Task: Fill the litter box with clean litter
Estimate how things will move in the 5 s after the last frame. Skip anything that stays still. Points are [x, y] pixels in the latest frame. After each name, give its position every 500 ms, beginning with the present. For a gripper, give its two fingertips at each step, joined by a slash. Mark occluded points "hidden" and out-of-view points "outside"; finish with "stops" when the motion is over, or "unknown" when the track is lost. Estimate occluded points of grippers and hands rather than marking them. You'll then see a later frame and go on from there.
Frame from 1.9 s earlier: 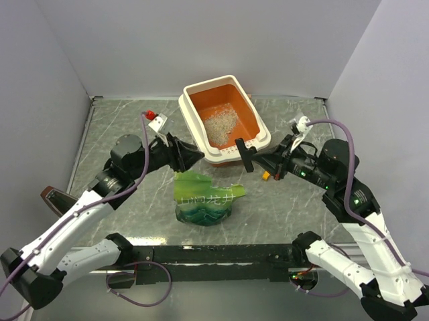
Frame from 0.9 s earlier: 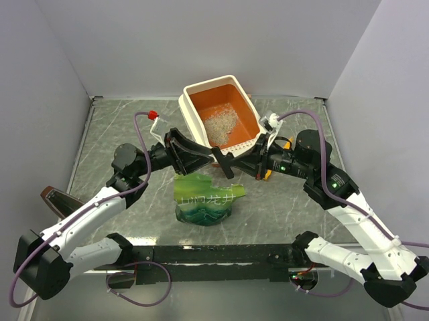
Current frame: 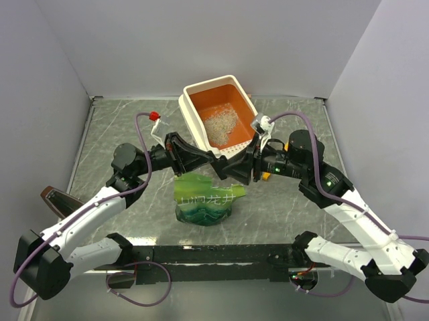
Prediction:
black bag clip: [219, 165] [216, 176] [216, 182] [216, 183] [216, 179] [228, 173] [227, 178] [222, 182] [216, 189] stops
robot's left gripper: [213, 158]/[213, 158] [211, 169]/[211, 169] [212, 174]/[212, 175] [212, 175]/[212, 176] [205, 165]/[207, 178] [193, 175]/[200, 187] [195, 188]/[201, 200] [198, 198]/[198, 198] stops
robot's right gripper: [222, 170]/[227, 160] [227, 183]/[233, 165] [222, 185]/[226, 167] [220, 184]/[222, 174] [224, 177]/[224, 177] [235, 172]/[235, 172] [235, 178]/[235, 177] [228, 181]/[228, 181] [219, 187]/[220, 186] [217, 187]/[217, 186] [216, 186]/[216, 185]

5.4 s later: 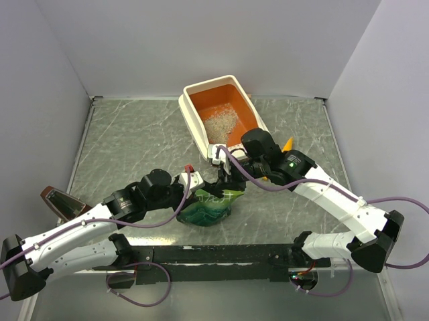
green litter bag: [206, 206] [206, 206] [206, 206] [206, 207] [204, 207] [204, 207] [204, 207] [203, 208] [200, 209] stops
black bag clip: [214, 189] [214, 188] [213, 188] [214, 193] [216, 194] [218, 194] [222, 194] [222, 194] [215, 197] [210, 199] [210, 199]
robot's left gripper: [198, 199]/[198, 199] [198, 199]/[198, 200] [198, 199]/[198, 200] [197, 199]/[197, 199] [196, 199]/[196, 199] [196, 200]/[196, 200] [196, 200]/[196, 200] [195, 200]/[195, 200] [191, 201]/[191, 201] stops
robot's right gripper: [216, 186]/[216, 185] [215, 183]/[215, 182] [214, 186]/[215, 185] [219, 192]/[219, 191] [221, 192]/[221, 191] [227, 193]/[227, 192] [230, 193]/[230, 192] [230, 194]/[230, 193] [221, 197]/[221, 196] [213, 204]/[214, 199] [211, 210]/[212, 199]

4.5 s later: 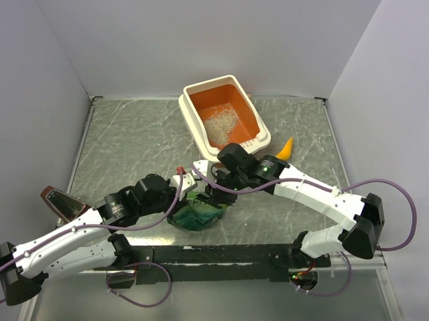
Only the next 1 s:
robot's left gripper: [187, 202]/[187, 202] [188, 201]/[188, 201] [187, 180]/[199, 195]
robot's right gripper: [213, 204]/[214, 199] [211, 210]/[212, 199] [214, 190]/[226, 165]

